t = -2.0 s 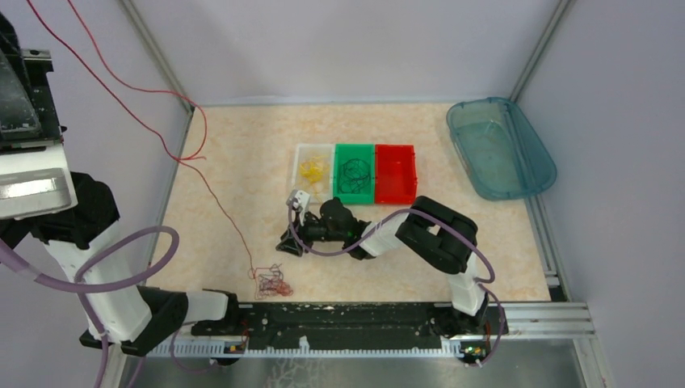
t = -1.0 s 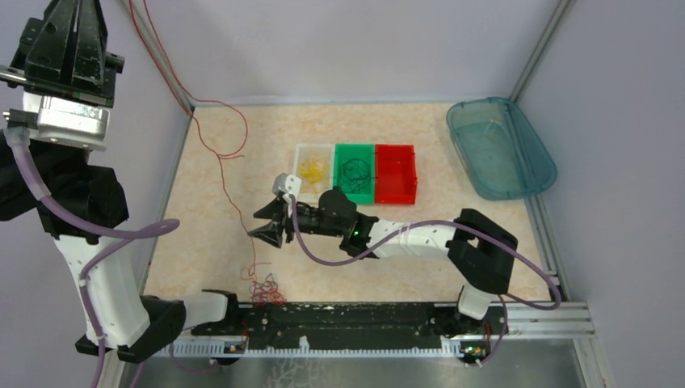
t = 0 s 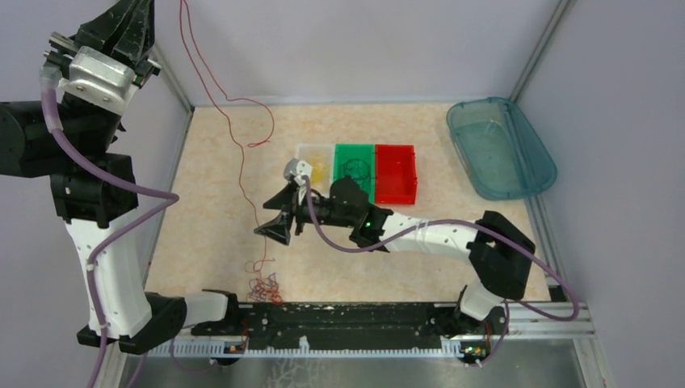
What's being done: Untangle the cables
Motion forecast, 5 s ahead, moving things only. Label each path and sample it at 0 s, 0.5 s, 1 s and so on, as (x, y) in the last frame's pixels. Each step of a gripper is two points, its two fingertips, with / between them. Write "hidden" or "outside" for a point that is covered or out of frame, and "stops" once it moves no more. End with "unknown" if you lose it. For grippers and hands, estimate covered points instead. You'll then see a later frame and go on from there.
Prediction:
long red cable: (231, 134) (240, 135) (272, 169) (290, 199) (293, 205) (294, 205) (292, 200) (290, 182) (282, 168) (274, 157) (258, 166)
thin kinked red cable: (265, 290) (266, 288) (290, 236) (299, 234) (300, 245) (301, 244) (304, 243) (306, 237) (308, 241) (310, 245) (310, 251)
tangled dark purple cable: (264, 287) (264, 286) (289, 234) (300, 233) (302, 246) (303, 244) (306, 242) (306, 236) (310, 241) (312, 248) (312, 255)
robot's left gripper: outside outside (239, 99)/(239, 99) (280, 176)/(280, 176) (277, 182)/(280, 189) (279, 187)/(281, 190) (277, 173)/(277, 173) (267, 154)/(267, 154) (259, 138)/(259, 138) (243, 105)/(243, 105) (210, 83)/(210, 83)
robot's right gripper: (254, 229)/(262, 206) (257, 240)/(257, 240) (270, 185)/(270, 185) (273, 190)/(274, 189) (275, 191)/(275, 191) (275, 191)/(275, 191) (276, 213)/(286, 190) (291, 209)/(300, 181) (270, 242)/(275, 224) (275, 242)/(281, 224) (295, 260)/(306, 238)

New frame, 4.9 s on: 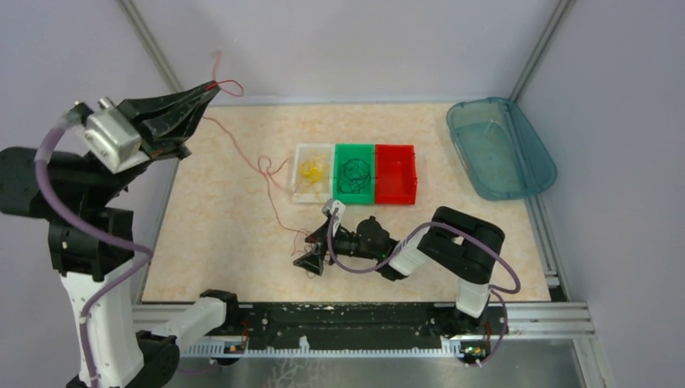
long red cable: (259, 163) (254, 184) (200, 145) (176, 146) (190, 150) (206, 153) (209, 159) (234, 158) (294, 137) (397, 98) (407, 104)
robot's left gripper: (217, 81)/(217, 81) (222, 91)/(222, 91) (120, 10)/(120, 10) (106, 12)/(106, 12) (117, 22)/(117, 22) (144, 34)/(144, 34) (144, 36)/(144, 36) (183, 76)/(183, 76) (243, 116)/(267, 157) (257, 123)/(278, 162) (257, 138)/(278, 175)
robot's right gripper: (293, 260)/(304, 238) (288, 226)/(296, 197) (286, 229)/(294, 201) (237, 223)/(239, 193) (221, 225)/(224, 205) (231, 229)/(231, 205) (239, 214)/(243, 194) (238, 189)/(238, 188) (269, 95)/(269, 94) (409, 23)/(410, 23) (412, 38)/(412, 37)

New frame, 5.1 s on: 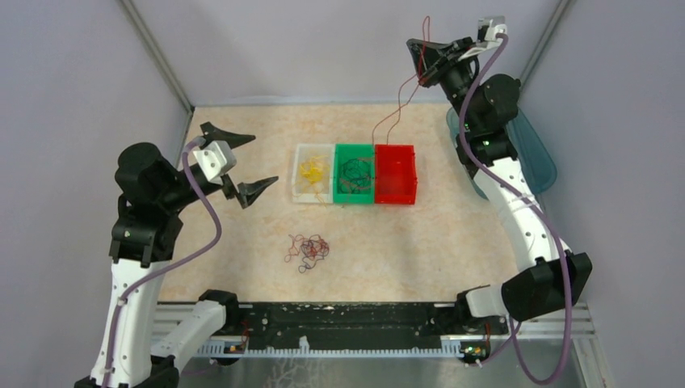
long red cable: (399, 110) (414, 92) (410, 102) (413, 104) (407, 120) (402, 127) (400, 134) (405, 142) (405, 150) (401, 159) (395, 169)
robot's right gripper: (410, 39)/(410, 39) (411, 32)/(411, 32) (418, 29)/(418, 29) (417, 35)/(417, 35) (409, 68)/(409, 68) (402, 72)/(402, 72) (402, 81)/(402, 81) (414, 95)/(414, 95) (427, 112)/(427, 112) (408, 127)/(408, 127) (394, 153)/(394, 153)

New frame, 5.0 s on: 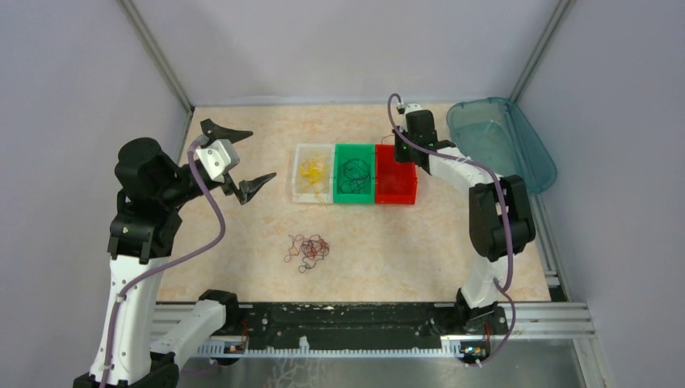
robot's left gripper: (253, 134)/(275, 172) (253, 134)/(275, 172) (253, 135)/(275, 173) (254, 135)/(275, 173) (254, 135)/(275, 173) (253, 136)/(274, 175) (256, 141)/(276, 179) (274, 177)/(286, 209) (290, 216)/(287, 244) (294, 233)/(290, 244) (295, 240)/(295, 240)
robot's right gripper: (394, 155)/(394, 155) (392, 154)/(400, 153) (383, 140)/(413, 136) (388, 158)/(390, 158) (380, 162)/(381, 162) (386, 178)/(387, 178) (393, 167)/(393, 167) (378, 155)/(405, 151) (366, 179)/(389, 172) (366, 185)/(378, 181) (362, 188)/(378, 181)

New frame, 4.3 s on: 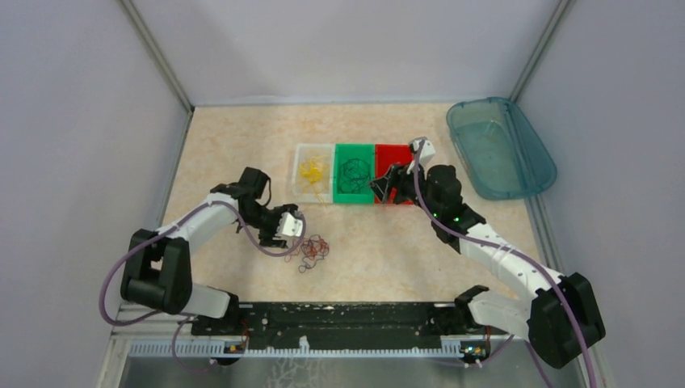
thin kinked red cable: (309, 249) (310, 247) (310, 246) (300, 240) (293, 223) (289, 209) (277, 189) (264, 170) (255, 160) (246, 150) (275, 180)
tangled dark purple cable: (311, 253) (311, 253) (311, 252) (305, 251) (298, 240) (294, 242) (300, 246) (309, 248) (316, 252) (323, 255) (307, 258)
robot's left gripper: (295, 226)/(288, 247) (297, 238)/(296, 242) (291, 216)/(291, 216) (286, 198)/(286, 198) (287, 176)/(287, 176) (277, 147)/(277, 147) (251, 107)/(251, 107) (207, 62)/(207, 62) (164, 23)/(164, 23) (149, 6)/(149, 6) (246, 83)/(246, 83)
robot's right gripper: (369, 182)/(383, 178) (365, 186)/(377, 181) (341, 201)/(356, 188) (290, 232)/(297, 207) (274, 221)/(277, 212) (281, 220)/(283, 217) (290, 230)/(292, 227) (292, 237)/(295, 231) (300, 246)/(304, 238) (312, 258)/(322, 241) (296, 229)/(306, 196)

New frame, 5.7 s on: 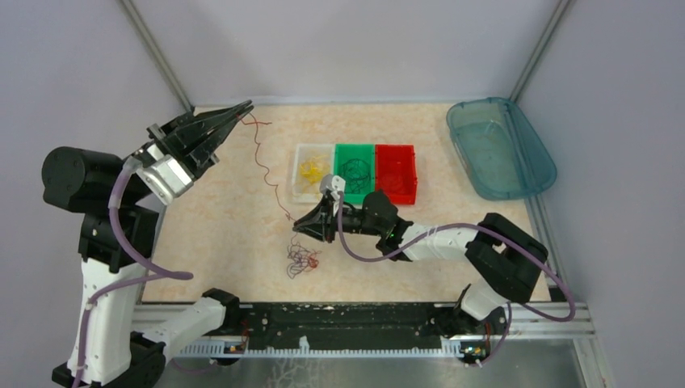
thin kinked red cable: (278, 195) (281, 228) (284, 233) (287, 237) (289, 239) (290, 238) (289, 230) (291, 222) (289, 217) (288, 202) (287, 184)
tangled dark purple cable: (299, 257) (302, 240) (305, 245) (308, 250) (309, 252) (307, 253) (307, 243) (311, 236) (308, 233) (310, 234) (308, 245)
robot's left gripper: (252, 102)/(252, 102) (288, 166)/(290, 170) (302, 205)/(302, 214) (295, 202)/(295, 212) (299, 198)/(301, 221) (305, 208)/(305, 218) (301, 210)/(301, 210) (297, 202)/(297, 202) (296, 193)/(296, 193) (294, 176)/(294, 176) (273, 131)/(273, 131)
robot's right gripper: (292, 227)/(293, 224) (298, 209)/(298, 208) (298, 206)/(298, 205) (304, 208)/(304, 208) (304, 211)/(304, 211) (300, 212)/(301, 212) (298, 209)/(298, 205) (301, 216)/(307, 187) (294, 221)/(298, 199) (292, 229)/(293, 221) (297, 249)/(298, 244)

